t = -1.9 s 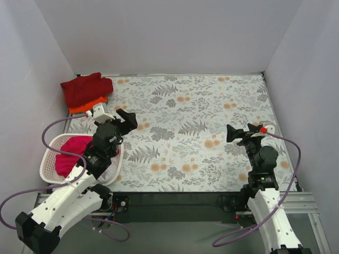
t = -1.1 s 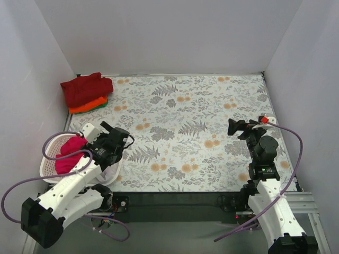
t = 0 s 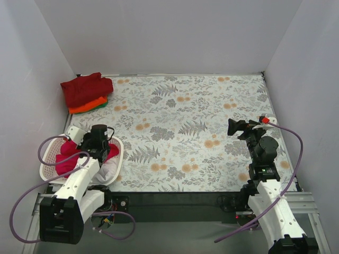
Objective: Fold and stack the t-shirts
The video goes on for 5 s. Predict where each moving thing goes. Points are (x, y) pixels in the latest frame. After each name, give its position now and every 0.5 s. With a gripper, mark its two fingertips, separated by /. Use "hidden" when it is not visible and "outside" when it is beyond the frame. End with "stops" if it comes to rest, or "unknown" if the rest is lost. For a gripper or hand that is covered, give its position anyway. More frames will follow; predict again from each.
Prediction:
bright pink t-shirt: (83, 156) (87, 152) (120, 110) (176, 115) (191, 141) (191, 147) (191, 147) (191, 147) (210, 126) (215, 127) (215, 127)
robot's left gripper: (86, 142)/(88, 140) (88, 129)/(89, 127) (111, 80)/(113, 79) (172, 76)/(174, 76) (155, 113)/(166, 112) (159, 123)/(170, 122) (160, 124)/(172, 123) (156, 125)/(168, 123) (148, 118)/(161, 116) (150, 120)/(163, 119) (170, 135)/(182, 136)
robot's right gripper: (230, 118)/(250, 120) (229, 119)/(248, 121) (228, 120)/(247, 121) (229, 119)/(249, 121) (226, 121)/(244, 123) (217, 126)/(232, 129) (215, 126)/(224, 128) (216, 125)/(217, 126) (239, 75)/(240, 75) (234, 97)/(251, 99) (227, 120)/(243, 121)

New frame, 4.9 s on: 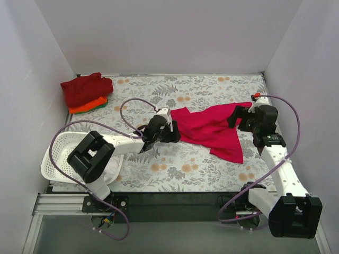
bright pink t-shirt: (215, 127) (215, 127) (215, 127) (206, 127) (186, 127) (181, 128) (181, 128) (181, 128) (181, 127) (197, 121) (201, 124)
robot's left gripper: (169, 135)/(180, 136) (174, 134)/(181, 135) (179, 135)/(181, 135) (170, 121)/(171, 120) (149, 112)/(151, 112) (148, 113)/(149, 113) (145, 115)/(147, 114) (144, 115)/(146, 114) (144, 115)/(146, 115) (147, 112)/(161, 111) (151, 126)/(164, 125)
robot's right gripper: (228, 118)/(244, 120) (223, 130)/(238, 131) (223, 131)/(238, 132) (224, 133)/(239, 134) (207, 145)/(220, 144) (180, 162)/(192, 158) (174, 160)/(184, 156) (176, 163)/(184, 160) (186, 157)/(187, 156) (241, 120)/(243, 120) (254, 122)/(256, 122)

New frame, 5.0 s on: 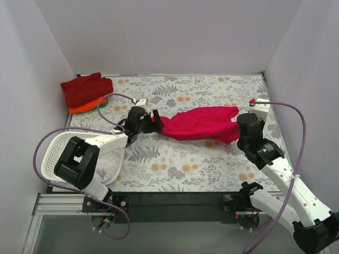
bright pink t-shirt: (201, 124) (202, 124) (187, 123) (182, 131) (182, 131) (182, 131) (182, 131) (181, 131) (181, 130) (181, 130) (175, 123)
robot's left gripper: (151, 126)/(164, 125) (164, 132)/(166, 132) (161, 120)/(163, 119) (155, 118)/(161, 117) (142, 116)/(154, 114) (137, 139)/(148, 136) (141, 136)/(151, 133) (142, 137)/(149, 135) (142, 135)/(144, 135) (134, 127)/(136, 127) (133, 114)/(135, 113)
robot's right gripper: (254, 122)/(256, 122) (252, 122)/(254, 122) (255, 113)/(257, 114) (247, 113)/(249, 113) (245, 116)/(246, 116) (242, 117)/(244, 117) (242, 117)/(244, 117) (241, 118)/(243, 118) (241, 118)/(243, 118) (243, 117)/(244, 118) (247, 112)/(248, 112)

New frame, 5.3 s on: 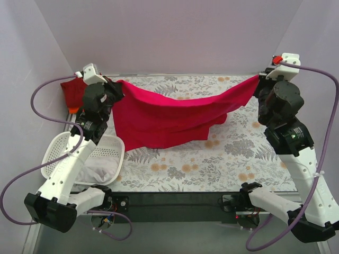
bright pink t-shirt: (170, 114) (202, 96) (211, 97) (199, 104) (187, 112) (222, 43) (191, 98) (191, 108) stops
robot's left gripper: (118, 84)/(120, 83) (113, 68)/(115, 67) (102, 60)/(104, 60) (106, 62)/(108, 62) (129, 58)/(131, 57) (109, 36)/(111, 35) (136, 114)/(137, 113) (133, 133)/(137, 131) (129, 121)/(139, 116) (131, 122)/(141, 117) (131, 123)/(141, 118)
robot's right gripper: (265, 74)/(267, 74) (291, 38)/(294, 38) outside outside (253, 24)/(256, 24) (291, 2)/(294, 2) (241, 114)/(242, 114) (245, 126)/(246, 126) (238, 124)/(250, 126) (230, 139)/(237, 140) (229, 139)/(235, 140)

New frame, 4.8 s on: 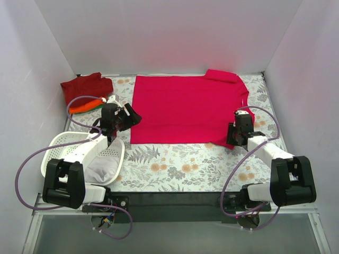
robot's left gripper: (131, 122)/(141, 118) (131, 122)/(142, 117) (131, 122)/(142, 118) (131, 124)/(142, 119) (129, 132)/(140, 126) (126, 135)/(139, 129) (129, 136)/(142, 130) (136, 139)/(149, 134) (130, 146)/(143, 140) (128, 147)/(141, 143) (130, 143)/(138, 140)
robot's right gripper: (228, 140)/(235, 141) (229, 141)/(236, 141) (230, 146)/(232, 146) (224, 152)/(226, 152) (221, 152)/(224, 153) (219, 143)/(228, 143) (218, 139)/(228, 139) (217, 140)/(228, 140) (217, 140)/(227, 140) (217, 143)/(227, 142) (217, 144)/(227, 144)

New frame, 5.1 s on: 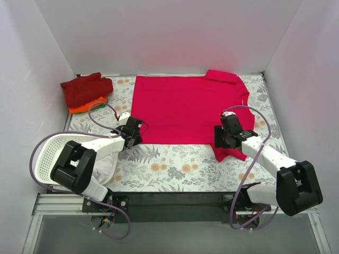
robot's left gripper: (131, 142)/(137, 139) (133, 140)/(135, 139) (134, 123)/(136, 122) (129, 119)/(131, 118) (130, 119)/(132, 118) stops
robot's right gripper: (217, 144)/(227, 144) (218, 144)/(229, 144) (229, 138)/(243, 141) (229, 150)/(242, 153) (232, 148)/(239, 150) (234, 135)/(237, 136) (227, 124)/(235, 126) (230, 126)/(238, 129) (225, 141)/(230, 143) (223, 145)/(224, 146) (219, 147)/(220, 148)

